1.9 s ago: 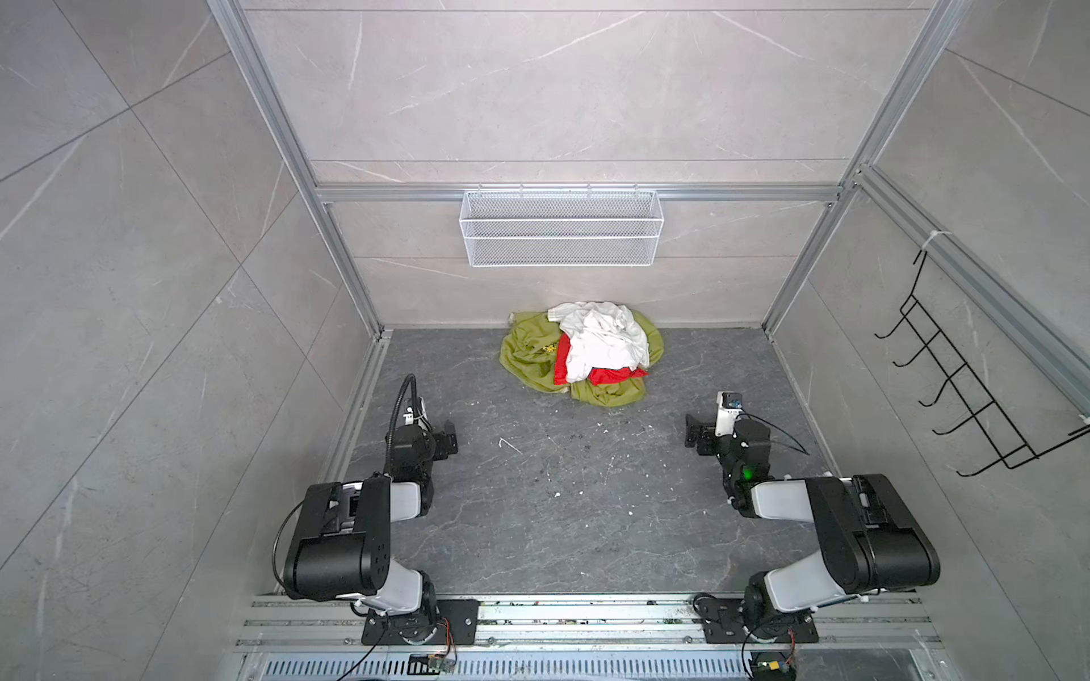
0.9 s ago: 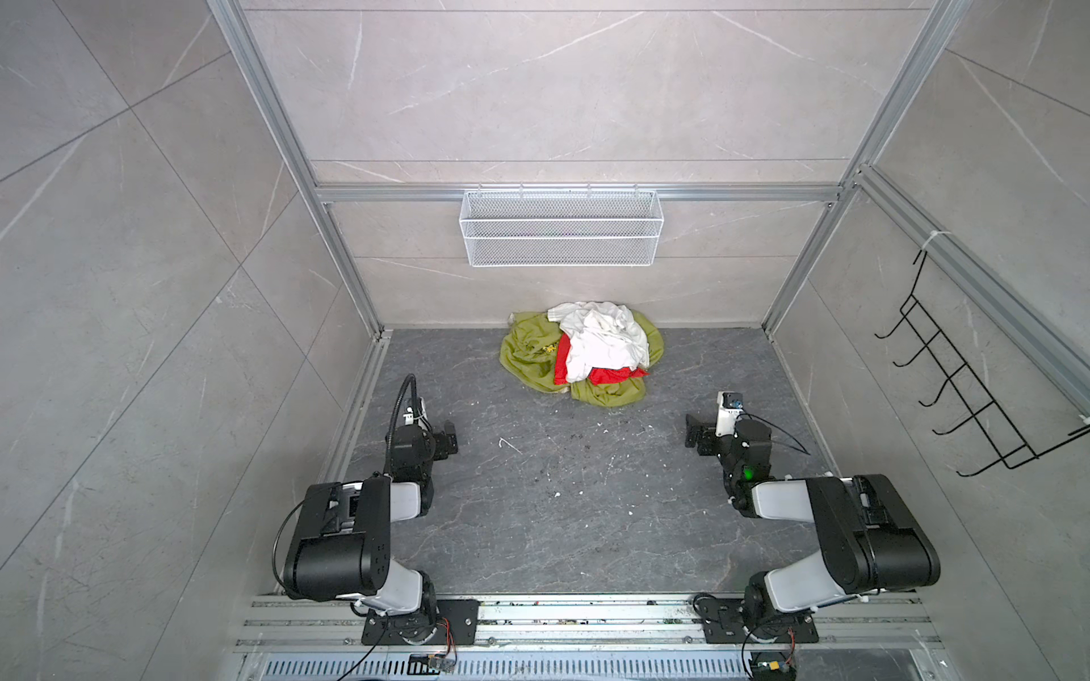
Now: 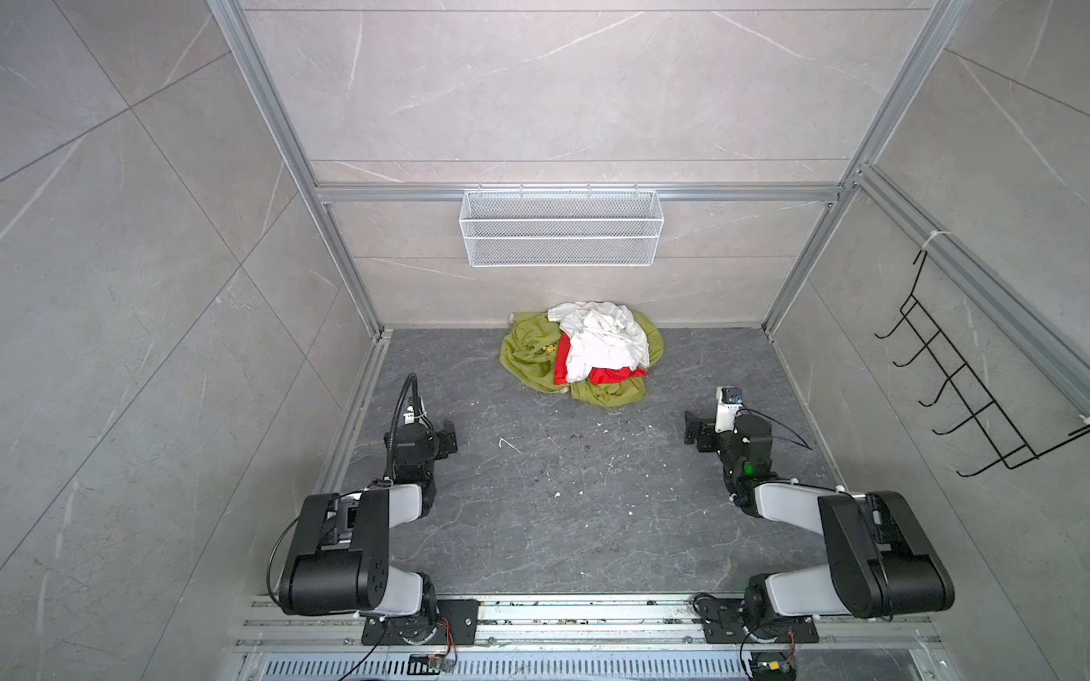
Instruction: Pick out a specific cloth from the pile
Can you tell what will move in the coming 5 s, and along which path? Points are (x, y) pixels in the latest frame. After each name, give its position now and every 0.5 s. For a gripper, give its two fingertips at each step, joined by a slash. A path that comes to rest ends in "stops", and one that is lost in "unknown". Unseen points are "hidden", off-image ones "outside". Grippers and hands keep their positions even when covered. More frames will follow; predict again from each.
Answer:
robot's left gripper: (404, 430)/(446, 423) (397, 401)/(441, 390) (472, 384)/(503, 377) (519, 372)/(539, 368) (541, 359)/(557, 355) (556, 360)/(568, 356) (559, 360)/(568, 357) (561, 360)/(564, 358) (563, 357)/(564, 356) (564, 339)/(565, 339) (573, 328)/(573, 327)
robot's right gripper: (687, 413)/(728, 412) (683, 387)/(725, 389) (658, 381)/(696, 386) (634, 378)/(668, 380) (629, 375)/(662, 376) (603, 366)/(636, 367) (592, 367)/(625, 367) (591, 368)/(624, 368) (593, 369)/(626, 370) (595, 368)/(629, 368) (598, 361)/(632, 361)

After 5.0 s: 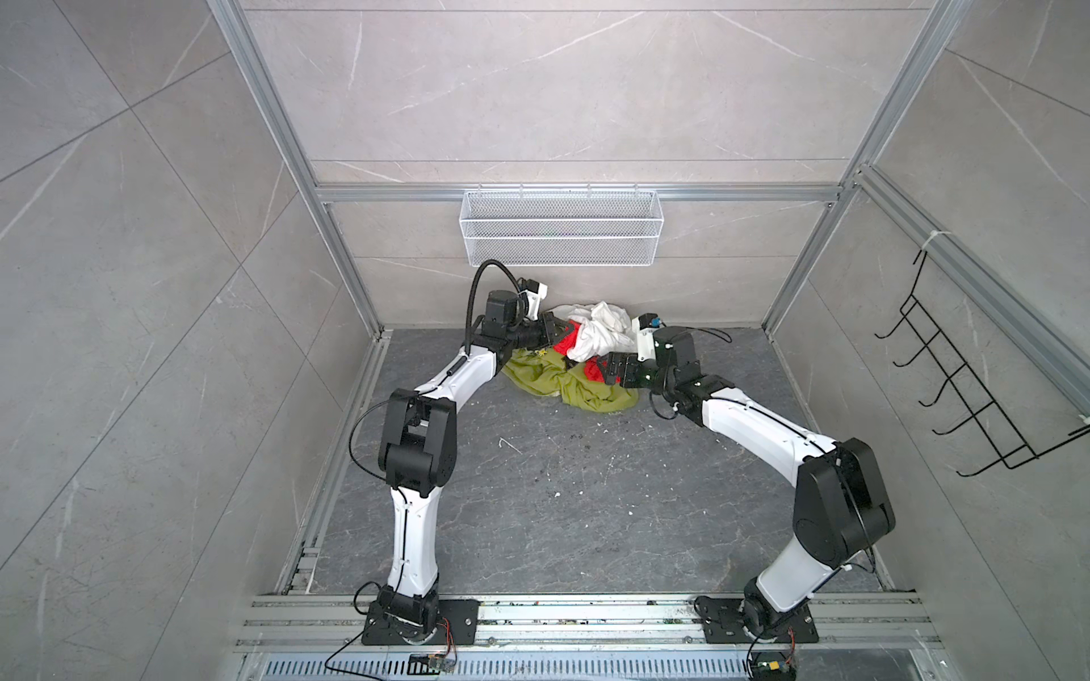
red cloth: (589, 352) (588, 343) (585, 339) (581, 339) (572, 346) (565, 351) (562, 354) (559, 351) (556, 351) (553, 348) (546, 353)
robot's left gripper: (573, 328)/(573, 327) (578, 313)/(579, 313) (574, 305)/(574, 305) (568, 307)/(568, 307) (558, 300)/(559, 299) (553, 295)/(554, 295) (550, 299)/(551, 299) (548, 294)/(549, 294) (548, 292)/(549, 292) (547, 288)/(547, 288) (545, 280)/(546, 281)

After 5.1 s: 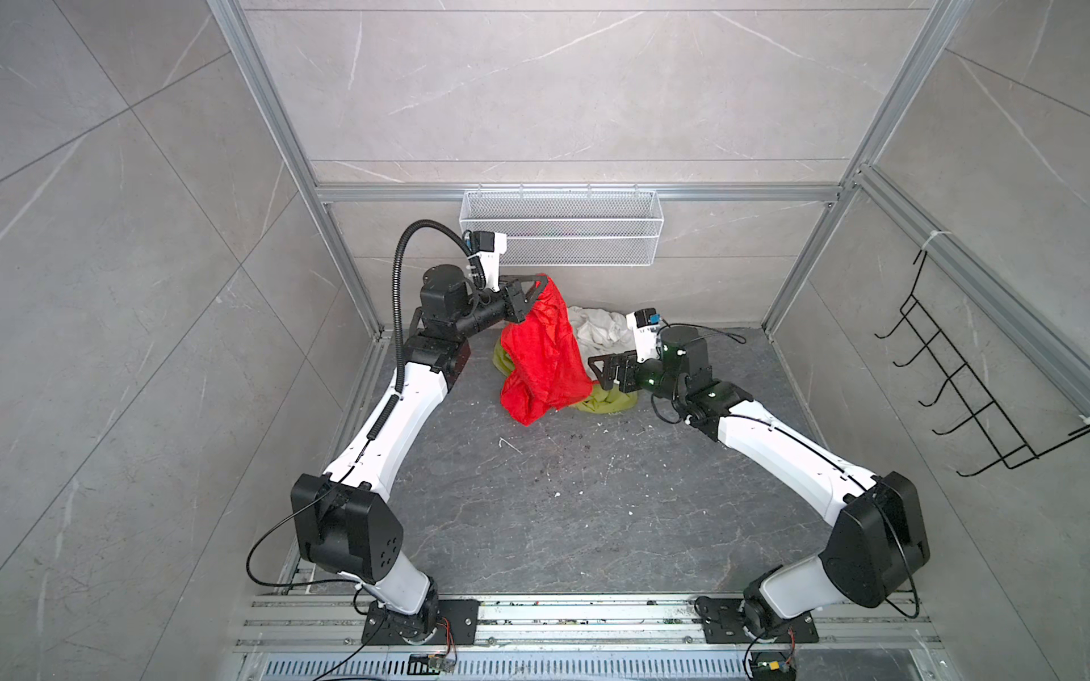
red cloth: (545, 354) (543, 351) (540, 346) (535, 344) (529, 352) (522, 350) (520, 349) (519, 352) (523, 354) (533, 354) (538, 357)
robot's left gripper: (545, 280)/(546, 280) (542, 267)/(543, 268) (539, 259)/(540, 259) (534, 251)/(535, 251) (535, 248)/(536, 248) (534, 247)/(535, 247) (534, 247)/(535, 247) (537, 254)/(538, 254) (534, 255)/(534, 255) (530, 258)/(531, 259) (525, 260)/(526, 261)
robot's right gripper: (590, 361)/(624, 354) (585, 361)/(619, 352) (585, 361)/(618, 351) (581, 361)/(612, 346) (541, 408)/(567, 379) (526, 413)/(553, 381) (521, 401)/(544, 379) (529, 394)/(536, 387) (534, 381)/(536, 379) (542, 365)/(544, 363) (554, 357)/(556, 354)

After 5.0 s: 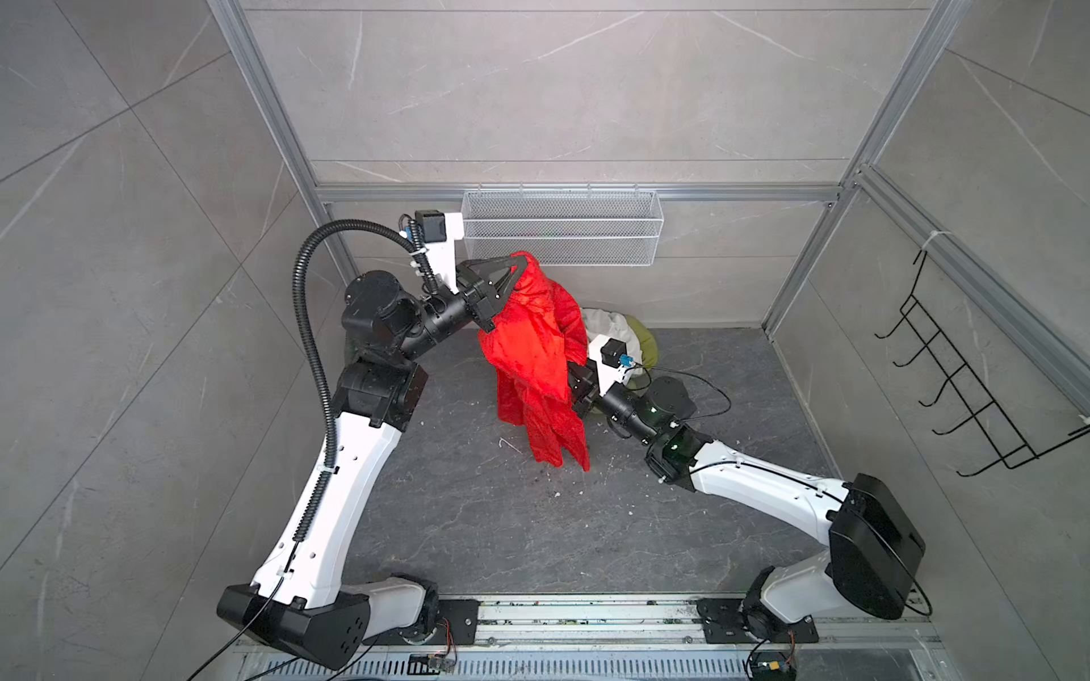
red cloth: (538, 358) (549, 362) (564, 377) (589, 399) (625, 427) (671, 437) (661, 459) (637, 469) (630, 478) stops
robot's left gripper: (525, 261)/(525, 261) (523, 266)/(524, 266) (540, 293)/(541, 294) (572, 335)/(574, 336) (634, 385)/(635, 387) (699, 404)/(700, 405) (702, 410)/(703, 412) (667, 430)/(668, 431) (644, 443)/(645, 444) (623, 455)/(624, 456) (607, 470)/(608, 470)
robot's right gripper: (555, 356)/(557, 354) (571, 351)/(574, 349) (593, 355)/(596, 352) (621, 373)/(624, 370) (651, 397)/(654, 393) (689, 404)/(692, 401) (673, 413)/(676, 410) (644, 430)/(647, 427) (638, 443)/(640, 440) (635, 457)/(637, 455) (632, 469)/(634, 468)

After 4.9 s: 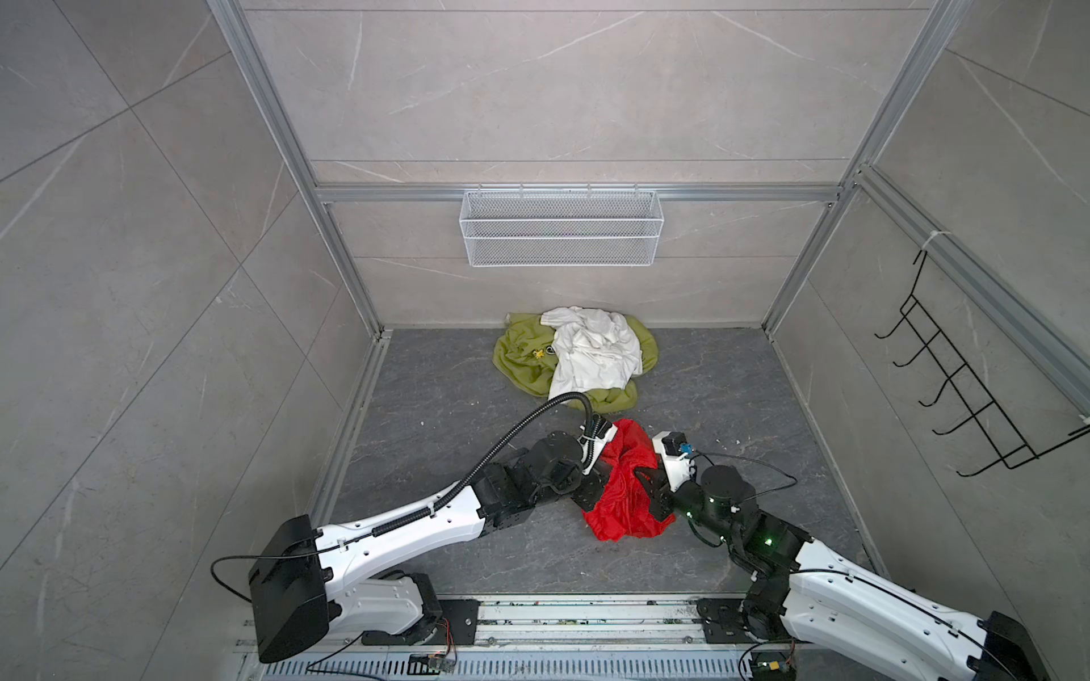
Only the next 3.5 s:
robot's left gripper: (608, 468)/(610, 469) (601, 478)/(602, 478) (595, 488)/(596, 489) (594, 492)/(595, 492) (585, 484)/(600, 493) (566, 468)/(597, 487) (519, 432)/(554, 443) (440, 419)/(485, 419)
robot's right gripper: (632, 467)/(634, 465) (634, 478)/(637, 476) (635, 484)/(637, 483) (635, 491)/(643, 488) (640, 483)/(661, 477) (651, 467)/(677, 462) (665, 423)/(694, 422) (693, 407)/(724, 408)

